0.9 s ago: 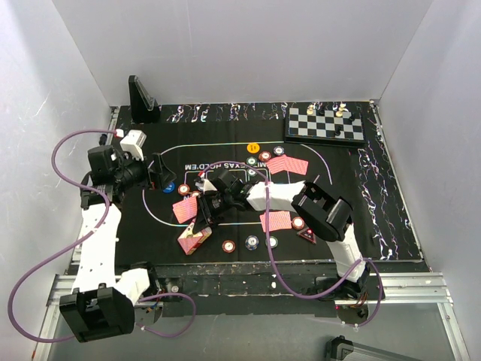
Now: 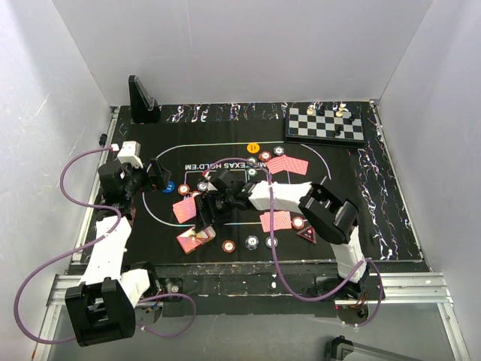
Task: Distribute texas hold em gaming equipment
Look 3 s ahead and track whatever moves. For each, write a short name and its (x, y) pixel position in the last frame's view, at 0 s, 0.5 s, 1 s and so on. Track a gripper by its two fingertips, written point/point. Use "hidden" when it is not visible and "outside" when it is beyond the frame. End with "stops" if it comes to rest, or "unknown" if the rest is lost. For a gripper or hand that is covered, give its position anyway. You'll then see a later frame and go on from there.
right gripper: (198, 229)/(196, 212) (291, 170)/(290, 155) (329, 175)/(325, 161) (334, 181)/(336, 166) (332, 189)/(336, 174) (325, 199)/(329, 185) (331, 186)/(337, 171)

